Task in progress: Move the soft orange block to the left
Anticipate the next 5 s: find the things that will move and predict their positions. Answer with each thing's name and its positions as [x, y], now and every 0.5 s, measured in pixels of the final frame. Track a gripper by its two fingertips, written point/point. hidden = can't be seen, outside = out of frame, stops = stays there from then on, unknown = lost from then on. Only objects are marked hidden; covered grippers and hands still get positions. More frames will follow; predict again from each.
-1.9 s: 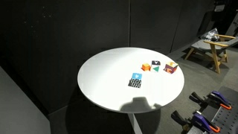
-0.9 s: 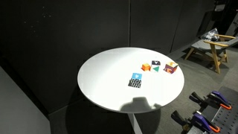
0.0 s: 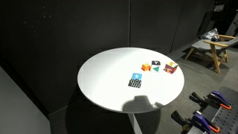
gripper: [218, 21]/[217, 22] [218, 19]/[218, 18] [213, 15]/[212, 12] [201, 16]/[196, 13] [193, 22]/[187, 21] [189, 30]/[182, 30] [187, 33]/[180, 34] [187, 33]/[180, 34] [186, 33]/[180, 34] [182, 33]/[175, 34] [180, 34]/[172, 35]

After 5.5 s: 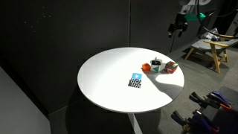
gripper: [179, 37]/[170, 38] [177, 42]/[168, 43] [176, 48]/[168, 49] [176, 49]/[168, 50] [176, 50]/[168, 51] [178, 52]/[169, 54] [178, 55]/[171, 57] [178, 58]/[171, 61] [177, 61]/[171, 63] [177, 62]/[171, 65] [177, 63]/[171, 65]

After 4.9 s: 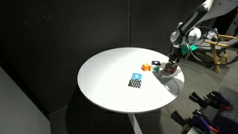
multicolored soft block: [171, 67] [171, 67] [172, 67] [173, 67] [174, 65] [174, 65] [173, 65] [173, 66] [172, 69] [170, 72] [170, 74]
gripper: [177, 63]/[171, 65] [176, 64]/[172, 66] [175, 64]/[172, 65] [176, 64]/[175, 64] [177, 61]/[177, 61] [177, 61]/[177, 61] [176, 61]/[176, 61] [177, 61]/[176, 61] [175, 64]/[175, 64] [174, 67]/[174, 67] [174, 69]/[174, 69]

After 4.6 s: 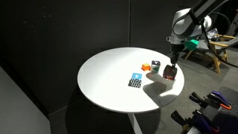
multicolored soft block: [170, 73] [170, 74] [170, 74] [169, 74] [166, 74] [162, 74] [159, 75] [160, 74] [161, 73] [161, 74] [162, 76]
gripper: [174, 68]/[174, 68] [174, 69]/[174, 69] [174, 69]/[174, 69] [173, 69]/[173, 69] [168, 68]/[168, 68] [164, 67]/[163, 67] [163, 70]/[163, 70] [162, 69]/[162, 69] [163, 67]/[163, 68] [163, 68]/[164, 68] [164, 71]/[164, 71]

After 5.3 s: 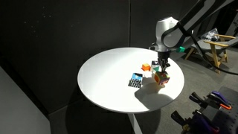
gripper: [164, 72]/[164, 72] [163, 73]/[164, 73] [162, 72]/[163, 74] [160, 69]/[165, 75] [161, 66]/[164, 72] [168, 62]/[166, 68] [178, 61]/[171, 65] [183, 57]/[173, 59] [185, 52]/[175, 54] [187, 48]/[177, 51] [192, 44]/[183, 47]

